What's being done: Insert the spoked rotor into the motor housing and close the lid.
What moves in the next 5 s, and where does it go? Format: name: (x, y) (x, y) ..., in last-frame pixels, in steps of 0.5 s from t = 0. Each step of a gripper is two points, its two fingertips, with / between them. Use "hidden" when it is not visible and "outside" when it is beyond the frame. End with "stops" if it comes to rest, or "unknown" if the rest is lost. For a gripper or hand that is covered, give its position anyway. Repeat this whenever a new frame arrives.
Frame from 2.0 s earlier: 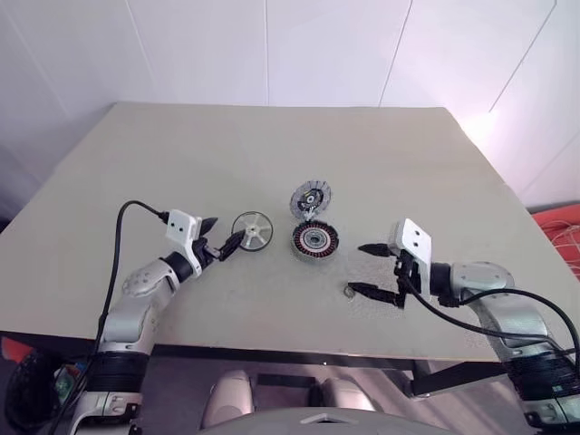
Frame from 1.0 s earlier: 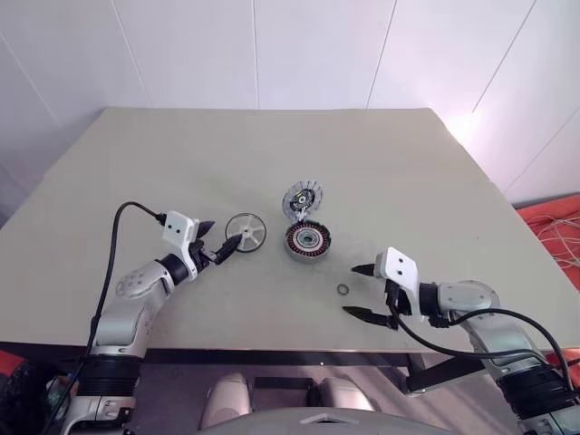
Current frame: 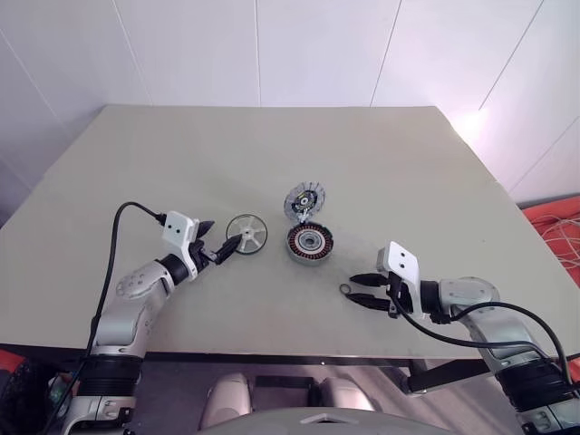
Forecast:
small metal ring: (345, 289) (345, 288) (333, 268) (318, 246) (304, 224) (305, 233) (309, 238) stops
left gripper: (215, 222)/(242, 236) (212, 221)/(239, 234) (209, 221)/(237, 233) (206, 221)/(234, 232) (203, 221)/(231, 231) stops
right gripper: (350, 278)/(345, 295) (345, 276)/(341, 293) (334, 262)/(331, 273) (320, 241)/(318, 250) (306, 220)/(304, 227) (306, 230)/(304, 235) (309, 235)/(307, 241) (310, 237)/(306, 243) (311, 233)/(303, 243) (306, 227)/(301, 237) (303, 237)/(300, 242)

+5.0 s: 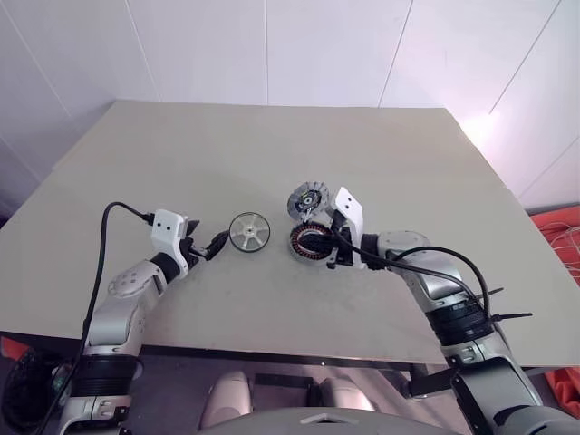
right gripper: (303, 237)/(300, 242) (304, 241)/(301, 246) (305, 241)/(303, 246) (303, 222)/(300, 226) (305, 226)/(302, 231) (303, 235)/(301, 238) (305, 234)/(302, 238) (304, 235)/(301, 238) (310, 235)/(307, 238) (308, 224)/(306, 227) (316, 219)/(314, 222)

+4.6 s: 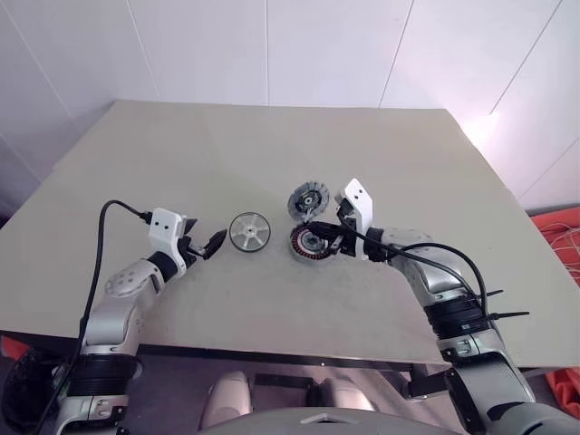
spoked rotor: (249, 232) (249, 232) (250, 232) (251, 232) (252, 232) (256, 231) (256, 230) (256, 227) (256, 229) (256, 230) (271, 223)
left gripper: (198, 219)/(227, 229) (193, 226)/(222, 233) (189, 232)/(218, 236) (199, 235)/(225, 236) (227, 237)/(246, 232) (247, 233)/(257, 227) (253, 236)/(261, 231) (256, 238)/(261, 234) (253, 237)/(259, 232) (251, 236)/(256, 229) (263, 229)/(270, 221)
right gripper: (308, 224)/(306, 227) (318, 218)/(316, 221) (327, 213)/(325, 215) (328, 211)/(326, 214) (328, 211)/(326, 214) (328, 210)/(326, 213) (329, 209)/(327, 212) (330, 208)/(328, 211) (334, 208)/(333, 211) (339, 208)/(337, 211) (361, 244)/(361, 247)

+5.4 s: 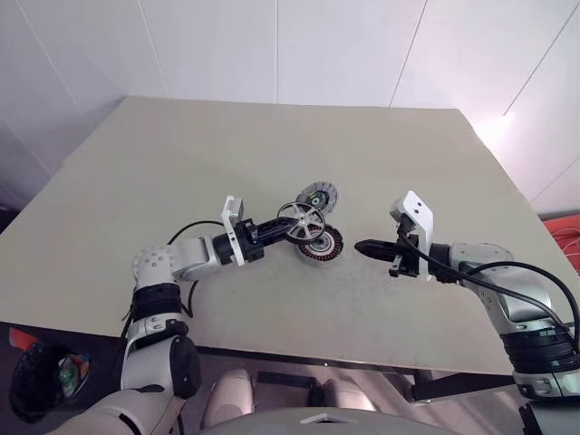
spoked rotor: (301, 223) (317, 229) (322, 237) (324, 237) (325, 237) (321, 238) (317, 240) stops
left gripper: (292, 229)/(299, 220) (309, 233)/(316, 226) (314, 241)/(322, 236) (315, 240)/(323, 235) (317, 239)/(325, 231) (306, 239)/(314, 231) (284, 241)/(289, 234) (265, 241)/(269, 236) (250, 217)/(257, 217) (248, 213)/(258, 214) (247, 213)/(258, 215)
right gripper: (355, 244)/(354, 247) (354, 243)/(353, 246) (354, 241)/(353, 244) (354, 241)/(353, 244) (353, 243)/(352, 246) (353, 243)/(351, 245) (347, 237)/(346, 239) (334, 223)/(333, 226) (315, 227)/(314, 230) (322, 231)/(320, 235) (333, 223)/(333, 226)

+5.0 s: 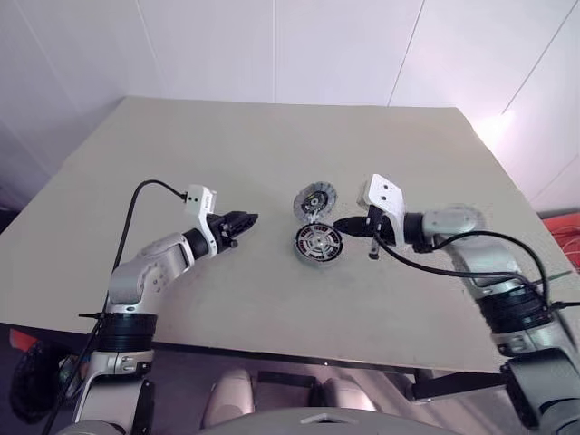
spoked rotor: (319, 242) (318, 242) (319, 242) (317, 240) (318, 238) (319, 234) (331, 237) (336, 236) (310, 233) (307, 230) (298, 244)
motor housing with copper coils: (318, 245) (318, 245) (318, 245) (316, 243) (317, 241) (316, 237) (328, 240) (333, 239) (307, 237) (304, 234) (297, 247)
round motor lid: (315, 201) (314, 201) (315, 201) (314, 200) (314, 198) (328, 195) (336, 205) (340, 208) (314, 207) (313, 203) (299, 209)
right gripper: (333, 223)/(333, 226) (330, 231)/(331, 234) (326, 236)/(328, 239) (330, 237)/(337, 246) (326, 228)/(347, 256) (326, 227)/(344, 253) (335, 227)/(351, 253) (342, 227)/(356, 254) (316, 226)/(331, 252) (314, 223)/(327, 249) (313, 238)/(337, 262)

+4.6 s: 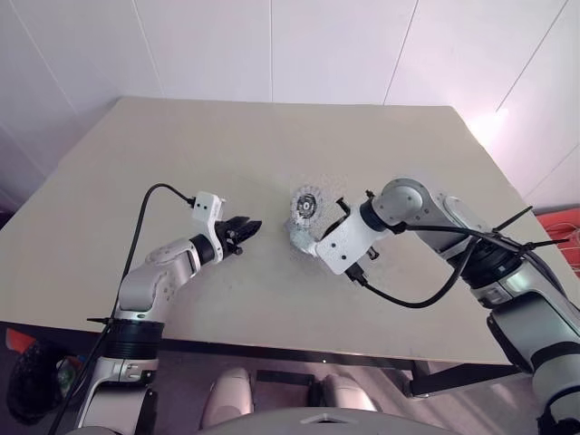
spoked rotor: (306, 235) (296, 246) (288, 255) (288, 255) (287, 255) (287, 255) (287, 254) (285, 253) (285, 249) (309, 242) (334, 237)
motor housing with copper coils: (304, 238) (295, 249) (288, 257) (288, 257) (287, 257) (287, 257) (287, 257) (285, 256) (285, 252) (307, 245) (333, 241)
round motor lid: (307, 206) (297, 209) (288, 212) (288, 211) (287, 211) (287, 211) (286, 211) (285, 211) (291, 209) (324, 204) (357, 206)
right gripper: (319, 239)/(341, 259) (312, 238)/(336, 262) (304, 241)/(330, 266) (298, 255)/(318, 272) (301, 255)/(320, 273) (300, 250)/(319, 269) (301, 252)/(319, 270) (301, 252)/(316, 268) (301, 251)/(312, 267) (322, 245)/(333, 262) (342, 235)/(353, 255)

